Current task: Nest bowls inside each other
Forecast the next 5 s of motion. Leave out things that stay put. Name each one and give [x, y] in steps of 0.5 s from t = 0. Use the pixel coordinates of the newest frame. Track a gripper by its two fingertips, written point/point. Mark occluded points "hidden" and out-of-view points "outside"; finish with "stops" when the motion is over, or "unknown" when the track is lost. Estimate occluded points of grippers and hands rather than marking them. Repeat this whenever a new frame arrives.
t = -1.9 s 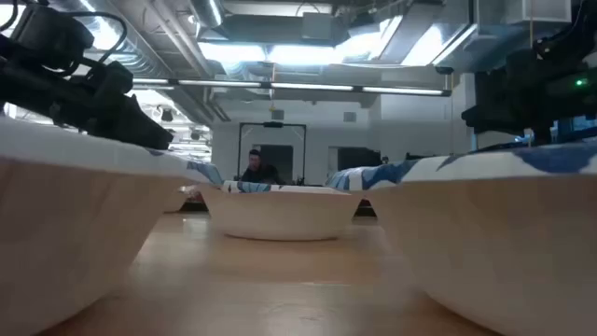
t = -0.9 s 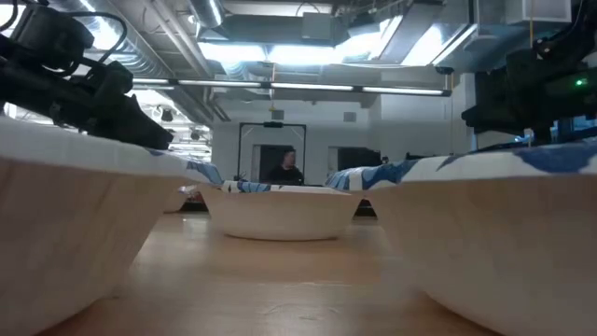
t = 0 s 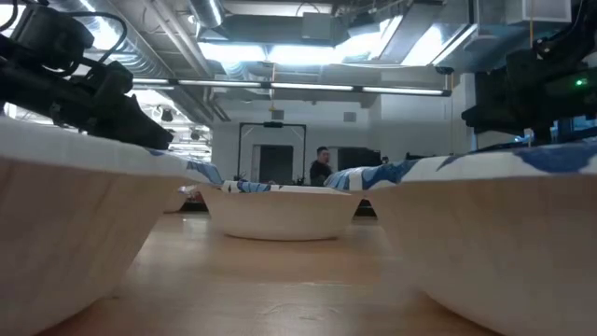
robot's right gripper: [460, 119]/[464, 124] [459, 118]/[464, 124] [458, 115]/[462, 122] [455, 101]/[464, 120] [450, 52]/[453, 72] [450, 56]/[451, 74] [460, 88]/[460, 112] [469, 174]/[471, 182] [482, 205]/[480, 207] [483, 211]/[483, 211] [476, 197]/[476, 197]

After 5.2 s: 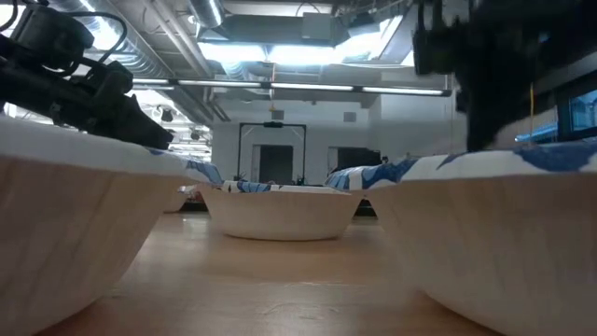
blue-patterned paper bowl: [518, 233] [514, 214] [504, 154] [504, 150] [510, 183] [506, 233] stops
blue-patterned paper bowl: [462, 180] [479, 104] [508, 112] [506, 130] [509, 164] [504, 215] stops
robot's right gripper: [463, 152]/[463, 152] outside outside outside outside outside outside outside outside outside outside

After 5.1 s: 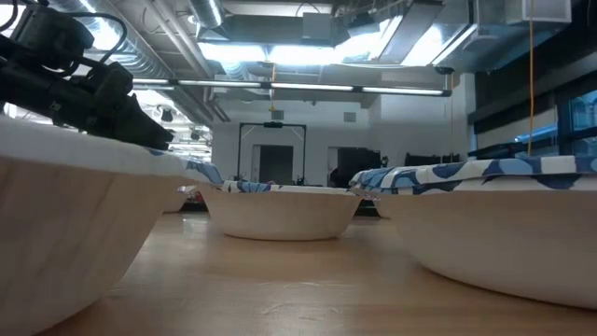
blue-patterned paper bowl: hidden hidden hidden hidden [509, 84] [489, 176] [488, 191] stops
robot's right gripper: outside outside outside outside [536, 138]/[536, 139] [494, 145]/[499, 159] [418, 138]/[433, 157] [358, 132]/[373, 151] [349, 156]/[363, 173] [338, 164]/[352, 181] [329, 155]/[352, 184]

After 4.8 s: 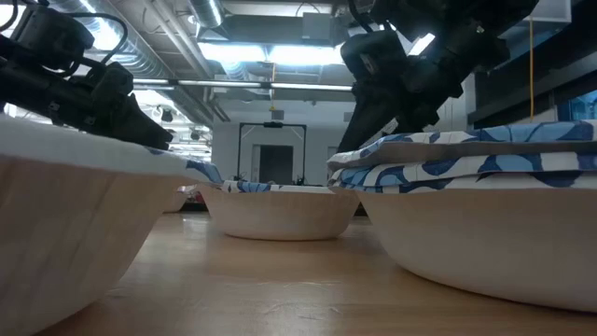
blue-patterned paper bowl: [281, 210] [281, 210] [281, 210] [278, 210] [272, 202] [260, 184] [360, 90] [479, 126] [481, 166] stops
robot's right gripper: [332, 158]/[350, 181] [331, 160]/[358, 191] [335, 169]/[366, 201] [332, 184]/[358, 211] [340, 193]/[346, 199] [322, 152]/[322, 152] [394, 54]/[394, 54] [552, 51]/[552, 51] [544, 107]/[549, 126] [436, 143]/[450, 165] [418, 152]/[436, 160]

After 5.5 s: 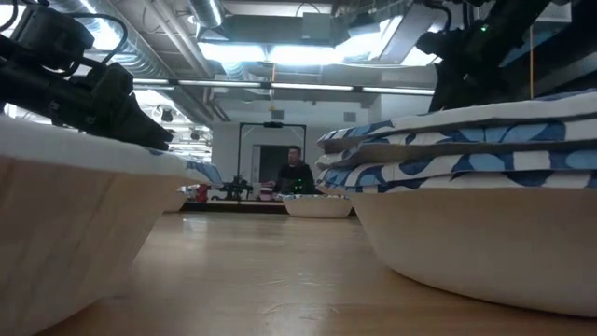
robot's right gripper: [429, 117]/[438, 122] [440, 128]/[445, 132] [437, 145]/[442, 150] [443, 146]/[452, 153] [442, 151]/[461, 168] [441, 168]/[459, 187] [436, 179]/[454, 198] [431, 188]/[445, 201] [434, 198]/[444, 206] [432, 195]/[441, 203] [432, 193]/[434, 195]

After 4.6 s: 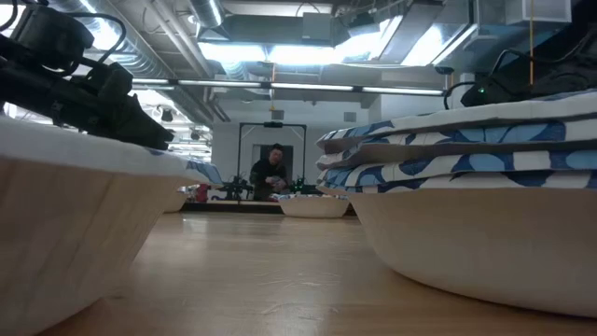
blue-patterned paper bowl: [488, 237] [488, 237] [488, 237] [488, 237] [488, 237] [488, 237] [488, 237] [488, 237] [487, 237] [477, 239] [474, 240]
blue-patterned paper bowl: [487, 217] [487, 217] [487, 217] [487, 217] [487, 217] [487, 217] [487, 217] [487, 217] [486, 217] [476, 217] [472, 217]
blue-patterned paper bowl: [483, 191] [483, 191] [483, 191] [483, 191] [483, 191] [483, 191] [483, 191] [483, 191] [482, 191] [473, 189] [470, 189]
blue-patterned paper bowl: [479, 168] [479, 168] [479, 168] [479, 168] [479, 168] [479, 168] [479, 168] [479, 168] [479, 168] [470, 163] [467, 165]
blue-patterned paper bowl: hidden hidden [380, 204] [362, 196] [361, 152] [450, 49] [479, 70] [515, 116] [493, 115] [469, 123] [464, 139]
blue-patterned paper bowl: [313, 205] [309, 205] [290, 205] [279, 205] stops
robot's right gripper: [432, 194]/[441, 202] [432, 193]/[433, 194] [420, 192]/[421, 192] [412, 175]/[412, 176] [411, 124]/[411, 125] [455, 68]/[455, 69] [481, 61]/[481, 62] [507, 89]/[507, 90] [494, 58]/[495, 59] [479, 123]/[480, 128] [465, 118]/[472, 152]

